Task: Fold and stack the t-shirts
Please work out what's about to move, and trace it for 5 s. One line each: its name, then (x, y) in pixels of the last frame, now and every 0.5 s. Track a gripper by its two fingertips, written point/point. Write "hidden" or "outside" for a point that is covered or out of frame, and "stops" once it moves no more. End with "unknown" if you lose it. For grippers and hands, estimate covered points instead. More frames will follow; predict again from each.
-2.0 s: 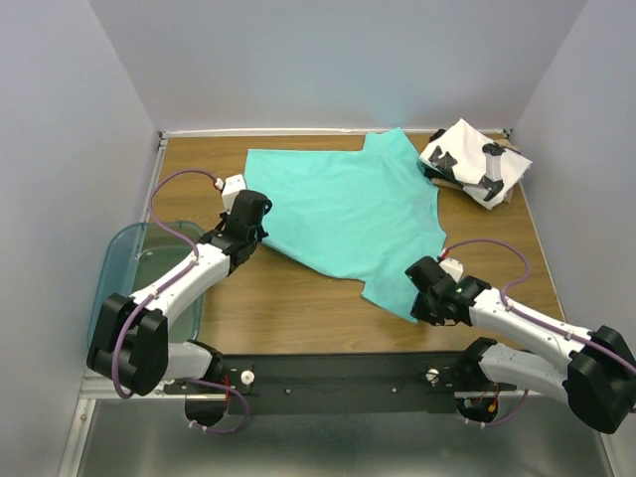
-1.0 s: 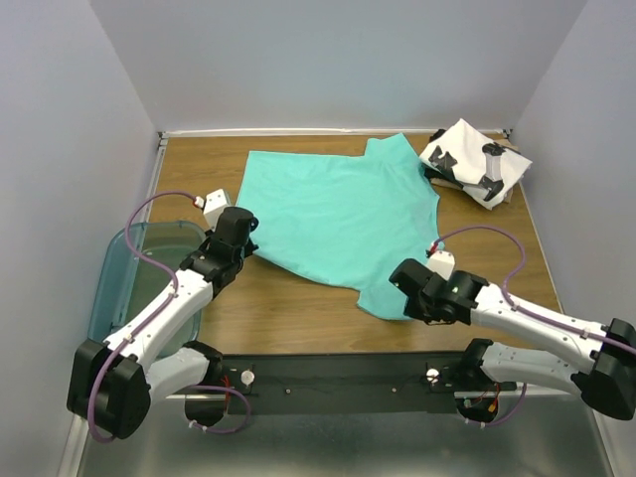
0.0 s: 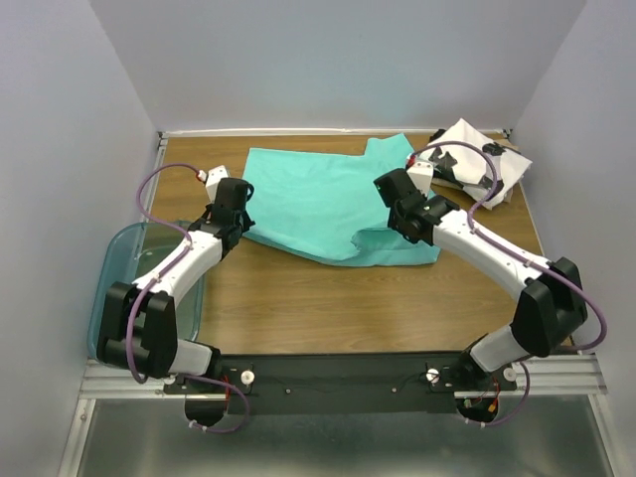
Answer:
turquoise t-shirt: (341, 205) (338, 200) (335, 196) (334, 194) (335, 194) (337, 194) (339, 199) (340, 214) (338, 217) (337, 218) (334, 225)
robot's left gripper: (239, 219)/(239, 219) (237, 206)/(237, 206) (237, 187)/(237, 187) (222, 192)/(240, 185) (241, 192)/(261, 186) (253, 208)/(272, 203) (252, 214)/(271, 208) (247, 231)/(267, 225) (268, 227)/(288, 223) (282, 237)/(301, 234) (283, 256)/(302, 253)
robot's right gripper: (403, 219)/(403, 219) (401, 198)/(401, 198) (402, 183)/(402, 183) (397, 179)/(397, 179) (385, 175)/(411, 179) (376, 213)/(401, 218) (385, 237)/(410, 244) (397, 260)/(422, 269) (398, 249)/(424, 258) (384, 251)/(409, 259) (393, 263)/(420, 274)

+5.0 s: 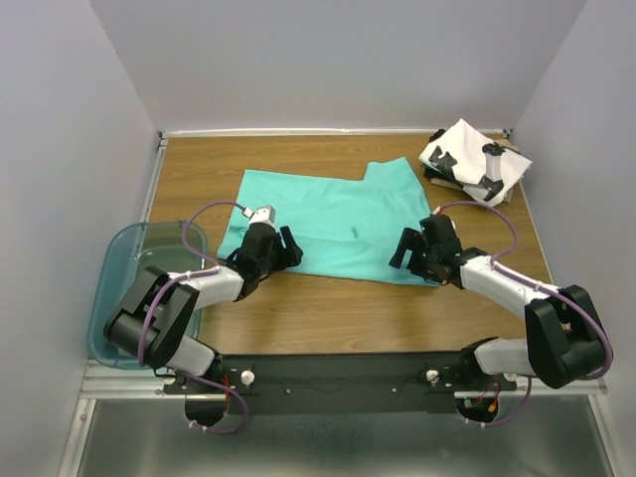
turquoise t-shirt: (334, 225) (341, 242) (346, 252) (349, 251) (354, 257) (356, 265) stops
robot's left gripper: (282, 255)/(301, 251) (296, 291)/(315, 288) (297, 288)/(318, 284) (305, 287)/(326, 284) (321, 296)/(342, 295) (307, 298)/(330, 296) (262, 226)/(286, 219) (241, 213)/(265, 206) (234, 215)/(258, 209) (234, 225)/(257, 219) (234, 226)/(248, 222)
robot's right gripper: (392, 262)/(419, 272) (406, 272)/(434, 285) (399, 259)/(426, 269) (407, 267)/(436, 279) (416, 267)/(443, 284) (420, 251)/(448, 267) (395, 195)/(416, 199) (390, 167)/(405, 170) (391, 176)/(400, 177) (399, 179)/(399, 179) (403, 182)/(403, 182)

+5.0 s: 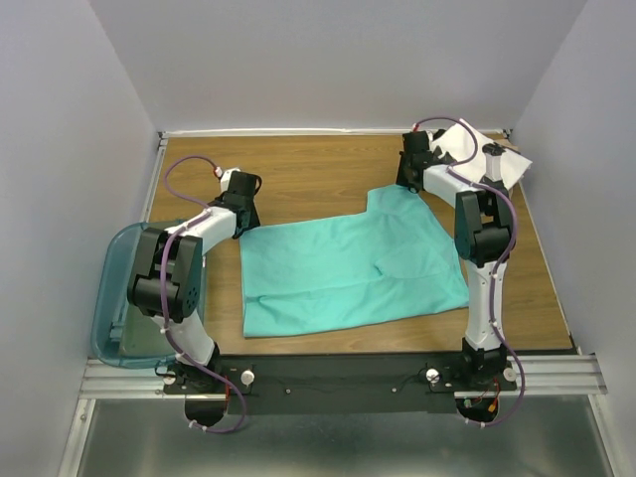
turquoise t-shirt: (353, 267) (353, 267) (353, 267) (354, 245) (350, 223) (345, 221) (345, 230) (345, 234) stops
robot's left gripper: (234, 226)/(248, 222) (237, 230)/(243, 229) (241, 228)/(241, 228) (251, 199)/(251, 199) (253, 160)/(253, 160) (243, 172)/(243, 172) (242, 190)/(242, 190) (242, 212)/(242, 212) (231, 222)/(257, 214) (251, 193)/(281, 189) (252, 196)/(282, 192)
robot's right gripper: (403, 182)/(403, 182) (405, 183)/(405, 183) (408, 185)/(408, 185) (416, 161)/(416, 161) (420, 135)/(420, 135) (427, 168)/(427, 168) (433, 198)/(433, 198) (435, 223)/(435, 223) (426, 235)/(441, 241) (403, 222)/(419, 225) (386, 242)/(400, 246)

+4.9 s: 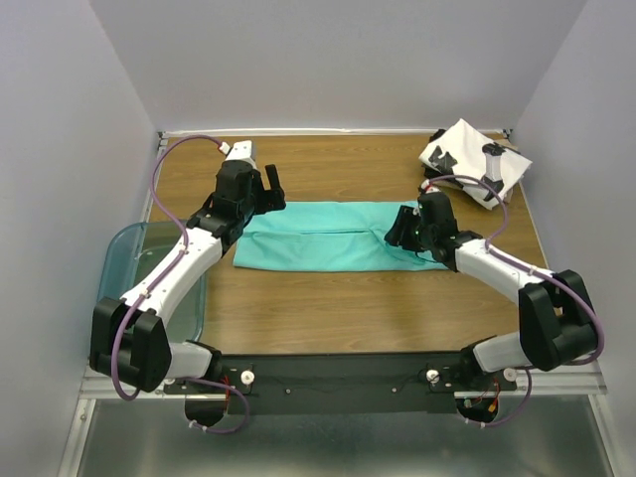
turquoise t-shirt: (345, 236) (342, 236) (341, 235) (340, 235) (340, 235) (340, 235) (340, 235) (341, 237) (344, 242) (347, 247) (349, 250)
robot's left gripper: (252, 196)/(282, 192) (252, 199)/(282, 195) (251, 198)/(282, 195) (251, 199)/(281, 196) (252, 200)/(282, 197) (255, 201)/(285, 198) (269, 216)/(296, 214) (271, 227)/(298, 224) (278, 249)/(304, 246) (292, 277)/(318, 274) (325, 311)/(351, 310)
robot's right gripper: (386, 237)/(400, 240) (380, 242)/(394, 246) (371, 236)/(385, 239) (360, 238)/(373, 240) (351, 248)/(364, 248) (363, 219)/(379, 220) (374, 227)/(391, 229) (377, 235)/(393, 238) (370, 227)/(386, 229) (370, 215)/(389, 215) (344, 199)/(365, 197)

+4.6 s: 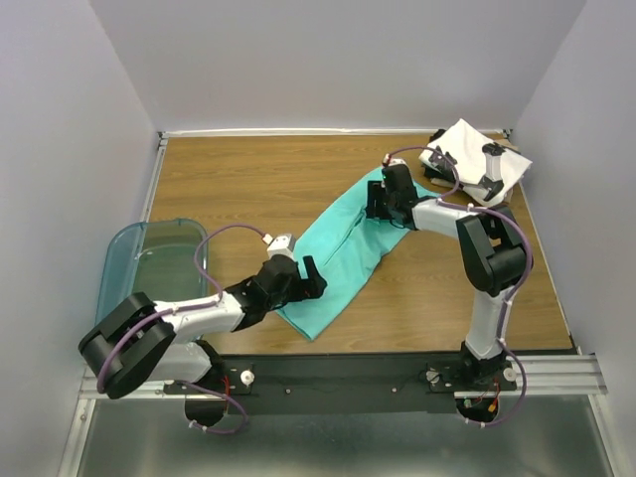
robot's left gripper: (299, 285)/(325, 283) (328, 316)/(354, 315) (330, 314)/(355, 313) (293, 317)/(322, 314) (282, 323)/(305, 322) (288, 322)/(301, 321) (291, 325)/(301, 324) (295, 326)/(299, 326) (304, 333)/(304, 333) (307, 337)/(309, 337) (308, 341)/(310, 341)
robot's right gripper: (366, 211)/(385, 211) (341, 197)/(361, 195) (342, 199)/(363, 197) (348, 202)/(371, 200) (348, 291)/(370, 288) (358, 333)/(378, 332) (367, 340)/(382, 341) (370, 343)/(377, 343) (379, 344)/(379, 344) (392, 345)/(392, 345) (393, 344)/(393, 344)

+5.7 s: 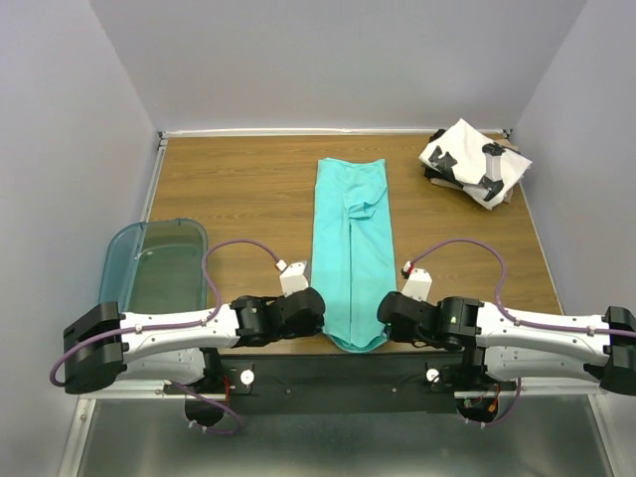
turquoise t-shirt: (353, 254) (350, 236) (347, 221) (348, 215) (349, 210) (350, 206) stops
robot's left gripper: (322, 321)/(322, 321) (318, 286)/(318, 286) (313, 246)/(313, 246) (321, 210)/(321, 210) (314, 208)/(314, 208) (315, 202)/(315, 202) (301, 195)/(319, 194) (288, 220)/(307, 220) (294, 233)/(312, 233) (292, 237)/(311, 237) (290, 241)/(308, 241)
robot's right gripper: (386, 328)/(386, 328) (383, 288)/(383, 288) (379, 250)/(379, 250) (384, 225)/(384, 225) (384, 220)/(384, 220) (386, 209)/(386, 209) (371, 194)/(395, 197) (375, 217)/(398, 221) (383, 250)/(400, 253) (375, 252)/(389, 254) (380, 254)/(380, 254)

